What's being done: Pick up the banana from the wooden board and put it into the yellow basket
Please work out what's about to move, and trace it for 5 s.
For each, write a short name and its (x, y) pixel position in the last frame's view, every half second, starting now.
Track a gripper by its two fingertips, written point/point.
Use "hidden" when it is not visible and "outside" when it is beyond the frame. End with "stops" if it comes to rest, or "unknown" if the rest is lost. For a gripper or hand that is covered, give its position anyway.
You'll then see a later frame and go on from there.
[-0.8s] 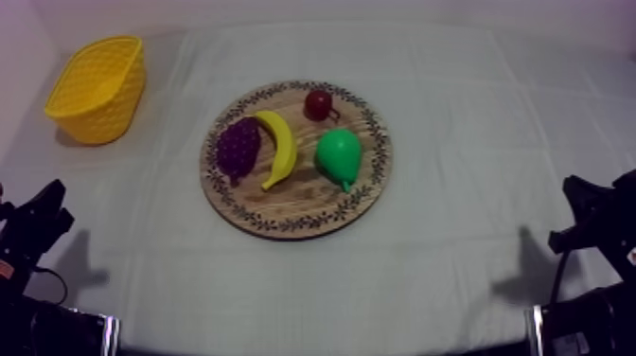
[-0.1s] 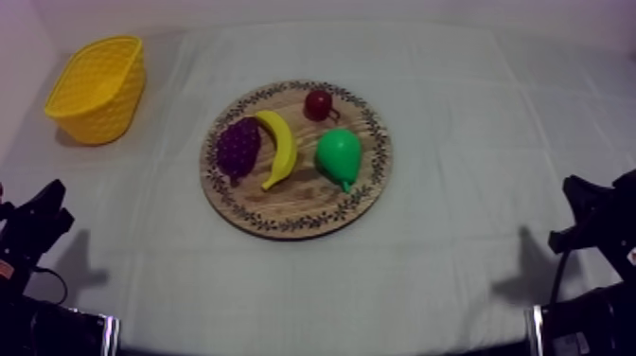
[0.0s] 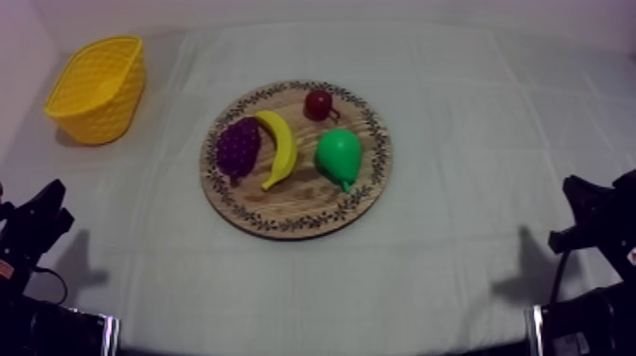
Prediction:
robot's left gripper: (60, 186)/(60, 186) (60, 186)/(60, 186) (60, 186)/(60, 186) (57, 187)/(57, 187) outside (5, 11)/(5, 11) (160, 18)/(160, 18) (242, 101)/(243, 101) (236, 113)/(293, 115) (251, 121)/(312, 122) (266, 138)/(321, 142)

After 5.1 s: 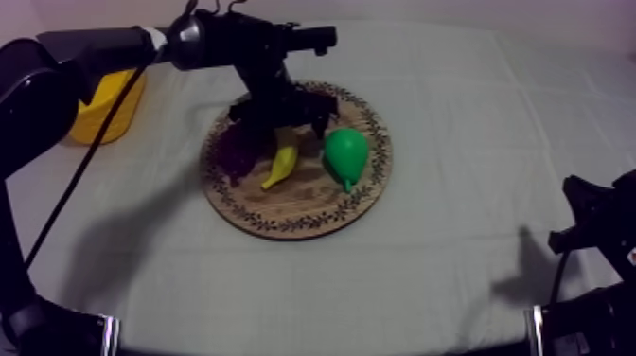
yellow toy banana: (279, 149) (278, 149) (267, 125) (163, 43) (112, 48) (78, 78) (91, 89) (95, 92) stops
robot's left gripper: (267, 139)/(318, 142) (273, 141)/(298, 141) (270, 120)/(292, 120) (158, 22)/(179, 16) (72, 25)/(89, 19) (57, 56)/(83, 48) (29, 47)/(61, 34) outside/(5, 54) outside (39, 173)/(40, 173) (70, 189)/(70, 189)

